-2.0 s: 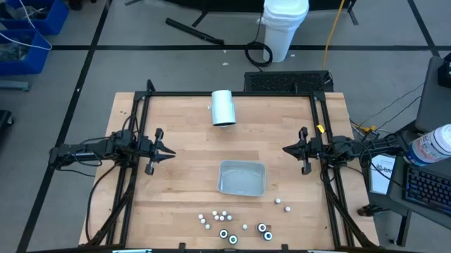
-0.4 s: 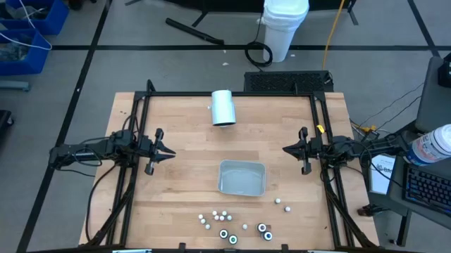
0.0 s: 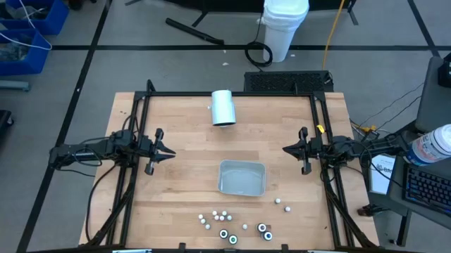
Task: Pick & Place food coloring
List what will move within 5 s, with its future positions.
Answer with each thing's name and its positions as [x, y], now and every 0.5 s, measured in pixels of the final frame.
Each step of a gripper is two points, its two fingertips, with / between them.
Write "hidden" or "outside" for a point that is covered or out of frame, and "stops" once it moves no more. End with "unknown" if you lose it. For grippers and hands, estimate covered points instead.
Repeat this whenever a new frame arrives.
robot's left gripper: [177, 154]/[176, 157] [176, 152]/[175, 155] [177, 146]/[176, 149] [176, 143]/[176, 146] [175, 141]/[175, 144] [175, 141]/[175, 144] [175, 136]/[175, 139] stops
robot's right gripper: [281, 151]/[281, 151] [286, 150]/[286, 150] [280, 162]/[280, 162] [286, 193]/[286, 193] [287, 236]/[287, 236] [277, 247]/[277, 246] [270, 251]/[269, 240] [275, 240]/[276, 230] [273, 242]/[272, 232] [268, 240]/[268, 230] [266, 241]/[266, 231]

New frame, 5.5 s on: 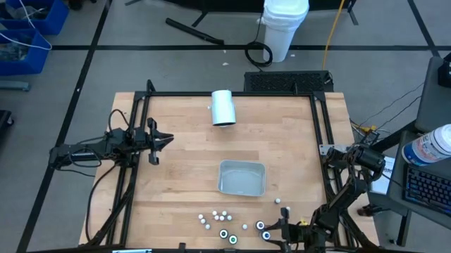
blue food coloring bottle: [265, 235] [267, 232] [269, 229] [271, 226] [255, 192] [231, 170] [216, 166] [219, 167] [225, 169] stops
robot's right gripper: [265, 240]/[264, 231] [264, 241]/[264, 234] [267, 246]/[266, 239] [276, 228]/[274, 221] [262, 183]/[261, 176] [232, 169]/[231, 162] [213, 166]/[213, 159] [218, 169]/[218, 163] [225, 170]/[226, 164] stops

